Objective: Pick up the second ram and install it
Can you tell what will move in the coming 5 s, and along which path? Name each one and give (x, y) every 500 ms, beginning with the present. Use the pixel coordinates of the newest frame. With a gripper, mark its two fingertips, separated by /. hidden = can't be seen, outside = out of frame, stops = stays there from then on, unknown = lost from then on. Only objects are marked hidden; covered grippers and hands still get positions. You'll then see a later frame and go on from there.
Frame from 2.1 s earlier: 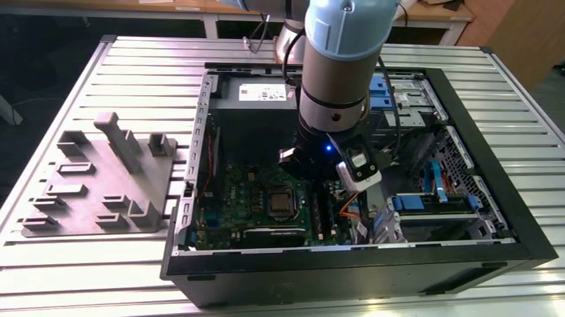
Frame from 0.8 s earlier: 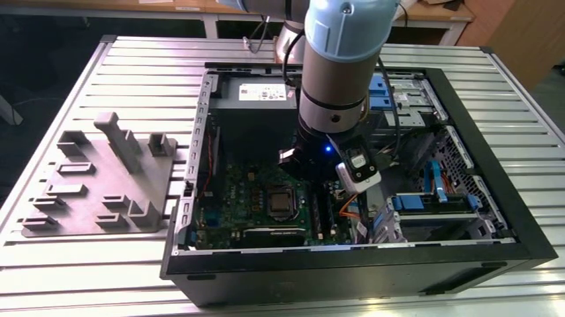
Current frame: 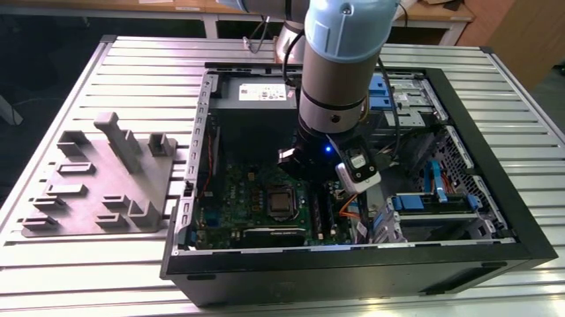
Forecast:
gripper: (316, 189)/(313, 189) (317, 189)/(312, 189) (318, 186)/(313, 186) (319, 182)/(314, 182) (320, 178)/(315, 178) stops

